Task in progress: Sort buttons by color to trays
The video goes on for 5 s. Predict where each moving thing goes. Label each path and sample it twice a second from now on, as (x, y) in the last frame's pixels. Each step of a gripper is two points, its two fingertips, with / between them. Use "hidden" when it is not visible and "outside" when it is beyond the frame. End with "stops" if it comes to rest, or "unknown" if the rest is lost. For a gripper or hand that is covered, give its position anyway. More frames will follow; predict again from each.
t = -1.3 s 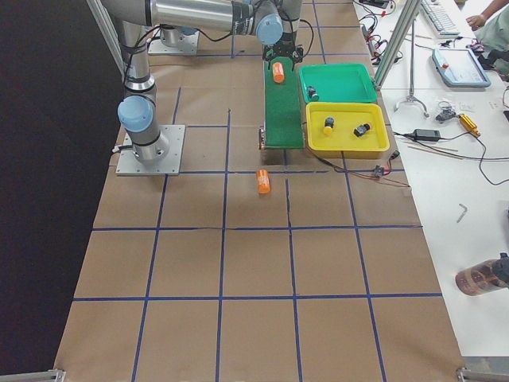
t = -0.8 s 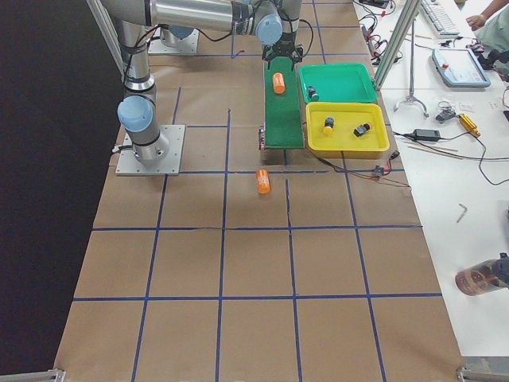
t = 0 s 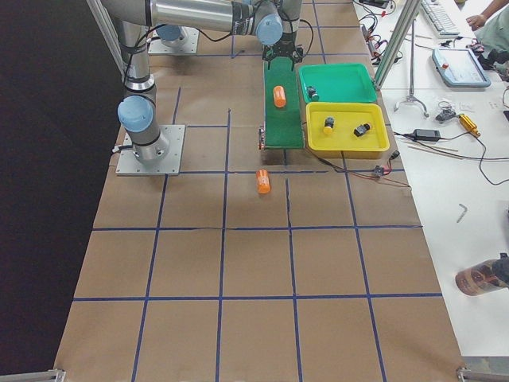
orange cylinder: (279, 96) (280, 103) (280, 110) (280, 118) (281, 126) (281, 140) (282, 152) (282, 165) (282, 177) stops
black push button with green cap: hidden hidden hidden hidden hidden (279, 60) (280, 65) (280, 71) (281, 78) (284, 84) (287, 90)
robot's left gripper: (283, 26)/(276, 27) (280, 33)/(272, 34) (286, 21)/(270, 25) outside/(267, 2) outside outside outside stops
robot's right gripper: (269, 68)/(291, 70) (269, 68)/(291, 70) (269, 68)/(291, 70) (269, 69)/(291, 70) (269, 68)/(290, 70) (269, 68)/(290, 70) (271, 67)/(292, 69) (271, 67)/(290, 68) (271, 73)/(289, 74) (274, 82)/(292, 84) (281, 91)/(289, 92)

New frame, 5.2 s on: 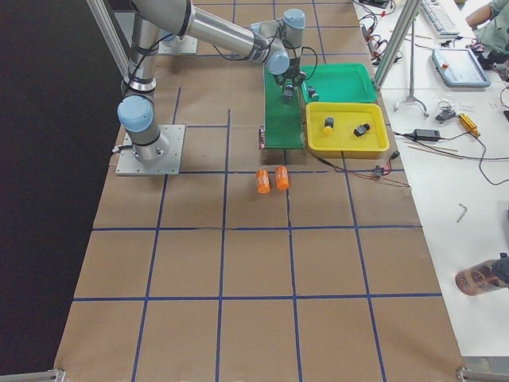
black push button with green cap: (288, 92) (313, 80) (324, 84) (327, 92) stops
robot's right gripper: (283, 92)/(291, 93) (305, 79)/(314, 78) (323, 72)/(333, 70) (323, 65)/(342, 60) (308, 55)/(328, 60) (287, 45)/(300, 60) (271, 32)/(276, 47) (260, 38)/(263, 53) (267, 45)/(269, 61) stops

